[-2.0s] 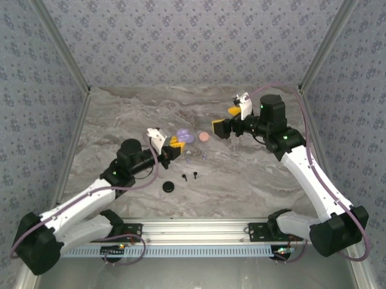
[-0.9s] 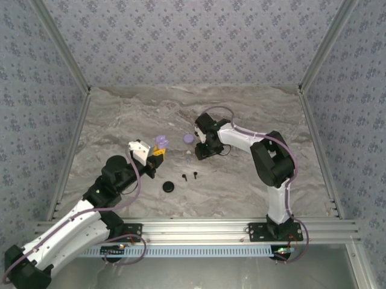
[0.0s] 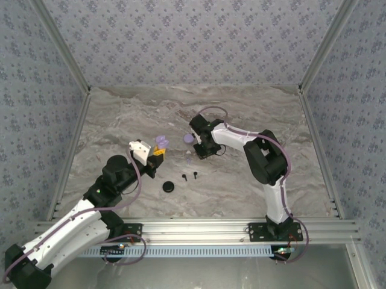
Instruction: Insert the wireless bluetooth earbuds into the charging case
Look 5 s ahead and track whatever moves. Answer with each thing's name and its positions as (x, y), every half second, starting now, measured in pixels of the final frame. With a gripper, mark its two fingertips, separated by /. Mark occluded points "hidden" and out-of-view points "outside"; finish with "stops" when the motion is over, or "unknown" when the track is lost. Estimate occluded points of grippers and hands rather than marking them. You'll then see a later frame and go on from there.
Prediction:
purple charging case: (161, 142) (169, 139) (184, 129) (188, 127) (188, 128) (186, 128) (184, 128) (170, 133) (166, 135) stops
purple earbud: hidden hidden hidden hidden (191, 129) (188, 129) (186, 128) (173, 133) (169, 135) stops
robot's left gripper: (161, 148)/(163, 149) (168, 145)/(170, 147) (183, 135)/(185, 137) (188, 133)/(189, 135) (188, 133)/(190, 136) (188, 133)/(190, 136) (184, 133)/(185, 135) (168, 140)/(170, 142) stops
robot's right gripper: (202, 156)/(207, 154) (206, 141)/(210, 139) (205, 120)/(209, 119) (192, 121)/(196, 119) (191, 124)/(194, 123) (189, 127)/(195, 124) (203, 118)/(214, 115) (200, 154)/(209, 152) (191, 156)/(199, 154) (188, 157)/(195, 155) (187, 157)/(194, 155)

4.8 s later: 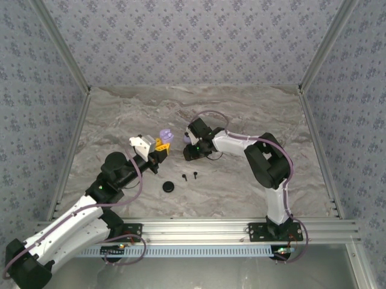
purple charging case: (166, 136) (166, 135) (166, 135) (166, 135) (166, 135) (167, 135) (173, 137) (181, 138) (184, 139) stops
robot's left gripper: (166, 142)/(168, 143) (166, 142)/(168, 143) (166, 142)/(168, 143) (165, 141)/(168, 143) (165, 141)/(168, 143) (166, 141)/(168, 143) (176, 144)/(178, 146) (183, 144)/(184, 146) stops
robot's right gripper: (187, 157)/(194, 155) (185, 158)/(192, 156) (182, 162)/(190, 159) (181, 161)/(188, 158) (182, 163)/(187, 161) (187, 158)/(190, 157) (197, 127)/(200, 125) (187, 128)/(190, 125) (182, 132)/(185, 129) (182, 134)/(185, 131) (181, 136)/(184, 131)

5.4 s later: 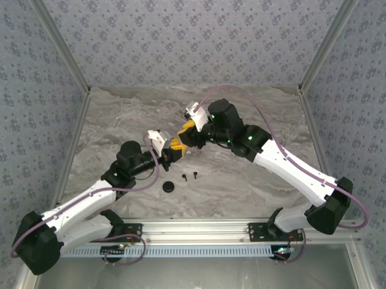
robot's right gripper: (179, 134)/(184, 128) (186, 131)/(192, 125) (185, 134)/(193, 127) (184, 135)/(191, 129) (184, 136)/(191, 129) (186, 136)/(194, 129) (188, 134)/(196, 128) (194, 130)/(203, 123) (181, 140)/(187, 132) (184, 140)/(189, 130) (196, 132)/(209, 120)

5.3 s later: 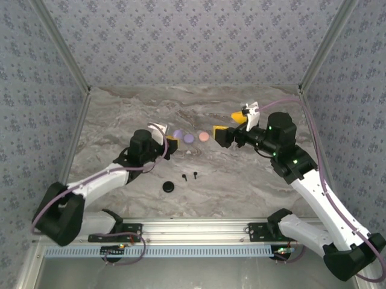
black charging case: (168, 187) (168, 187) (168, 187) (168, 187) (168, 187) (168, 187) (168, 187) (168, 187) (181, 158) (191, 135) (192, 132)
robot's left gripper: (176, 139)/(178, 140) (173, 141)/(175, 141) (171, 143)/(178, 140) (157, 135)/(171, 131) (134, 141)/(150, 134) (122, 149)/(139, 140) (122, 149)/(139, 140) (122, 149)/(139, 140) (136, 141)/(149, 135) (171, 127)/(179, 127) (188, 130)/(193, 131)
robot's right gripper: (214, 127)/(232, 116) (217, 126)/(235, 121) (214, 135)/(232, 129) (194, 164)/(207, 144) (183, 191)/(183, 169) (170, 192)/(168, 176) (170, 191)/(168, 179) (170, 190)/(169, 181) (180, 165)/(181, 155) (194, 136)/(197, 126) (193, 135)/(197, 124)

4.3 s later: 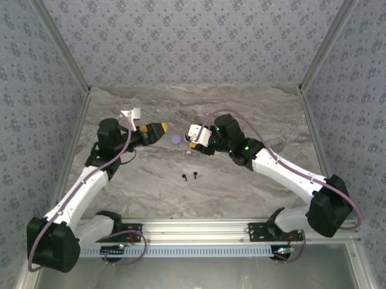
black charging case: (191, 137) (192, 133) (193, 130) (194, 128) (196, 128) (198, 129) (198, 129) (192, 130) (174, 137) (162, 142) (161, 143)
robot's left gripper: (156, 128)/(166, 125) (184, 129)/(190, 130) (192, 131)/(195, 132) (193, 132)/(195, 132) (193, 130)/(194, 131) (196, 131)/(197, 133) (196, 131)/(198, 133) (190, 132)/(192, 135) (168, 142)/(171, 144) (160, 146)/(163, 147) (160, 146)/(162, 148)
robot's right gripper: (191, 142)/(194, 132) (194, 134)/(198, 123) (193, 136)/(197, 125) (193, 138)/(201, 121) (205, 132)/(219, 116) (202, 129)/(214, 116) (203, 124)/(215, 111) (208, 125)/(221, 114) (203, 153)/(215, 150) (192, 170)/(201, 167) (191, 173)/(199, 170)

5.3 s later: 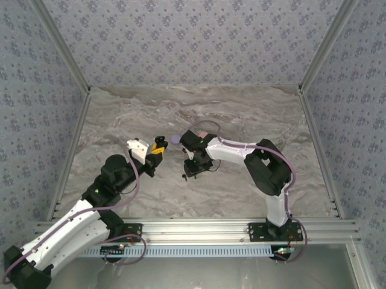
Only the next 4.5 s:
black charging case: (161, 143) (161, 143) (163, 142) (172, 139) (179, 135) (180, 135) (180, 135) (175, 135) (150, 133) (132, 134)
robot's left gripper: (160, 146)/(162, 148) (160, 146)/(162, 148) (160, 146)/(163, 147) (170, 144)/(173, 146) (179, 139)/(181, 141) (179, 139)/(181, 141) (179, 138)/(181, 141) (176, 139)/(179, 141) (149, 136)/(153, 138) (133, 139)/(136, 140)
robot's right gripper: (191, 174)/(198, 171) (193, 174)/(198, 171) (195, 172)/(198, 170) (198, 133)/(201, 131) (187, 124)/(191, 122) (181, 129)/(185, 127) (181, 134)/(185, 131) (186, 128)/(196, 122) (188, 150)/(198, 146) (181, 176)/(190, 171)

